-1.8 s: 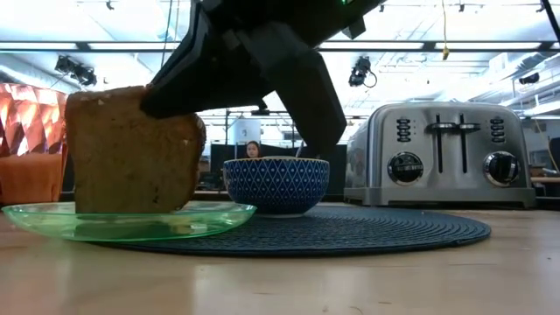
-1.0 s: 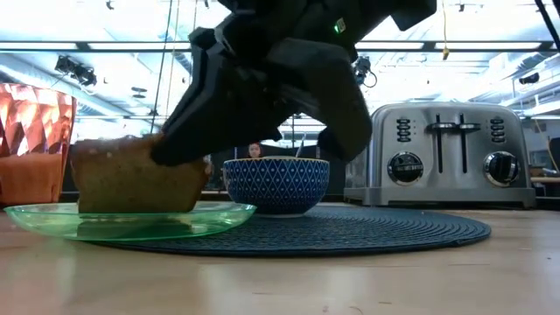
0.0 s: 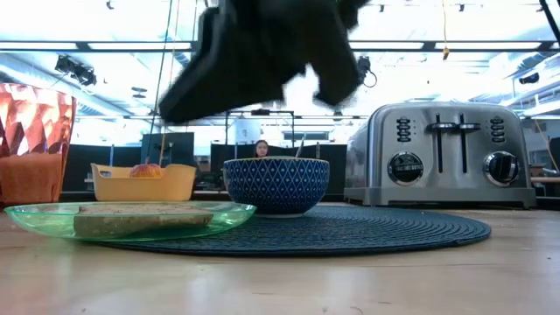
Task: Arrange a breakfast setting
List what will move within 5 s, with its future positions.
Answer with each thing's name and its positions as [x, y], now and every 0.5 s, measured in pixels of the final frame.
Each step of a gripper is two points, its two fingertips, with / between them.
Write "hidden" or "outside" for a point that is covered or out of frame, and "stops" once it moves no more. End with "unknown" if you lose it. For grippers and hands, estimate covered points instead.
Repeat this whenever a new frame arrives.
robot's right gripper: [164, 128]/[162, 116] outside outside outside outside outside/[227, 8] [216, 1]/[223, 12] outside outside outside outside

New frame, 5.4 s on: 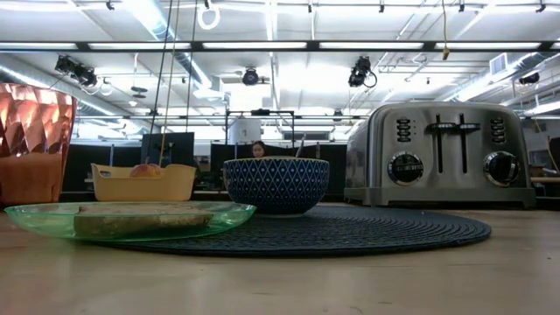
slice of bread: [143, 220] [143, 220] [143, 220] [143, 220] [153, 219] [158, 219] stops
translucent green plate: [130, 220] [130, 220] [130, 220] [130, 220] [144, 219] [151, 219] stops
blue cardboard box: hidden hidden hidden [9, 101] [15, 106] [23, 100] [26, 91] [29, 89] [30, 86] [31, 81] [36, 70]
robot's right gripper: outside outside/[100, 27] outside/[15, 66] outside outside/[14, 84] outside outside outside outside outside outside

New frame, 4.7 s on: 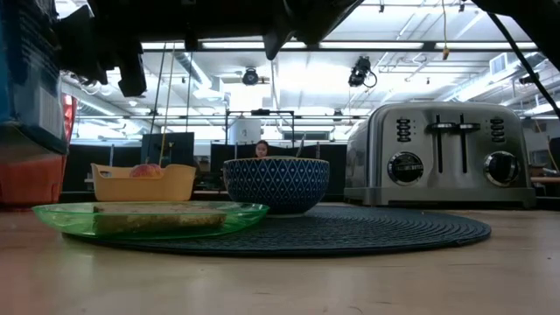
blue cardboard box: [31, 79] [40, 65] [41, 64] [47, 72] [53, 39] hidden hidden hidden hidden hidden hidden

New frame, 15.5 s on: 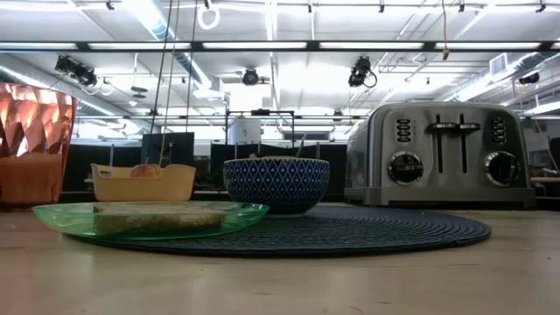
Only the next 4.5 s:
robot's left gripper: outside outside outside outside outside outside outside outside outside [247, 86]/[271, 68]

